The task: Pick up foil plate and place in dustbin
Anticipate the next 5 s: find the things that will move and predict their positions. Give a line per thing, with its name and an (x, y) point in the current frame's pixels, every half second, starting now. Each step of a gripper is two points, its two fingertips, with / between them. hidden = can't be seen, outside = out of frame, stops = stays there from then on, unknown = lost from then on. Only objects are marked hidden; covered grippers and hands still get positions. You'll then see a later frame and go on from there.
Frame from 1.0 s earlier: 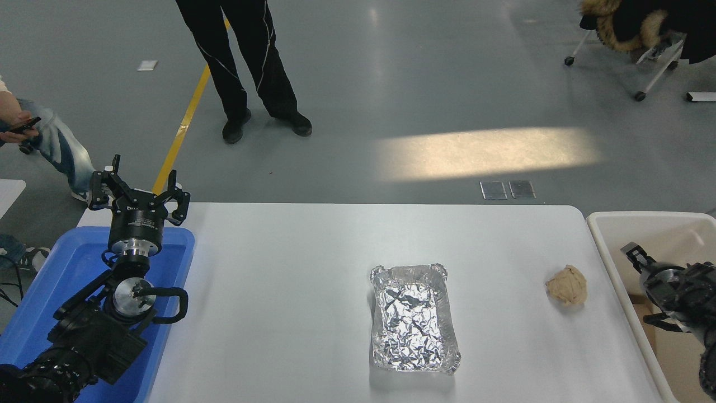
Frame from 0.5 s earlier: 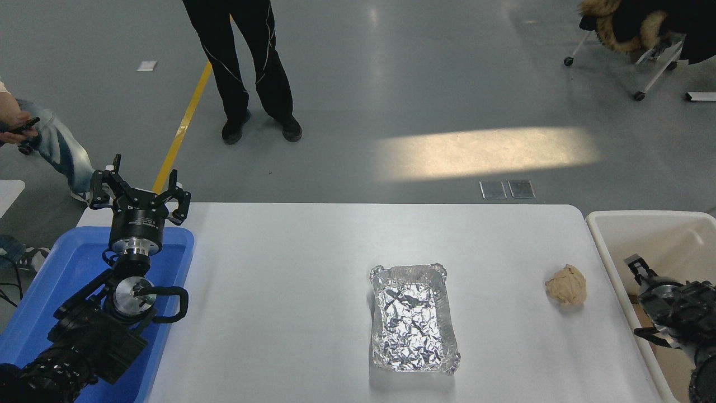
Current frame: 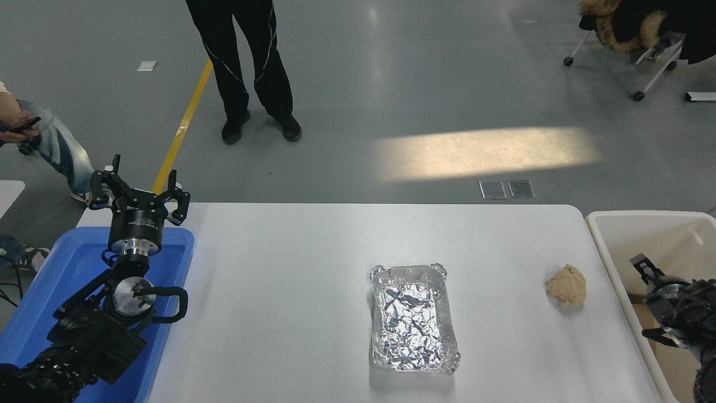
silver foil tray: (414, 319) (414, 319) (414, 319) (414, 319) (414, 319) (414, 319) (414, 319) (414, 319) (422, 318) (424, 298) (460, 220)
robot's right gripper: (646, 267)/(678, 304) (650, 232)/(686, 267) (610, 191)/(663, 217) (563, 170)/(630, 190) (530, 212)/(594, 234) (467, 280)/(518, 292) (437, 307)/(482, 317) (438, 314)/(466, 320) (453, 322)/(453, 322) (460, 301)/(460, 301) (505, 219)/(505, 219)

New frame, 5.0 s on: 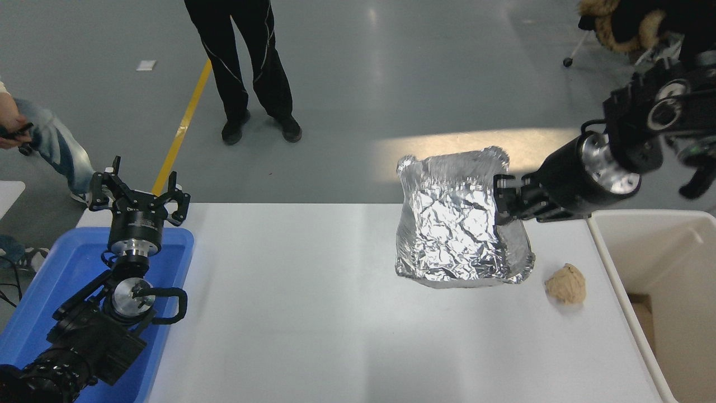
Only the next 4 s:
silver foil tray: (461, 218) (510, 206) (582, 216) (653, 248) (686, 280) hidden hidden hidden hidden
robot's right gripper: (506, 218)/(506, 218) (549, 205)/(549, 205) (627, 229)/(627, 229) (706, 275)/(706, 275) outside (711, 298)/outside (668, 251)/(706, 289) (555, 207)/(606, 229) (492, 194)/(554, 211)

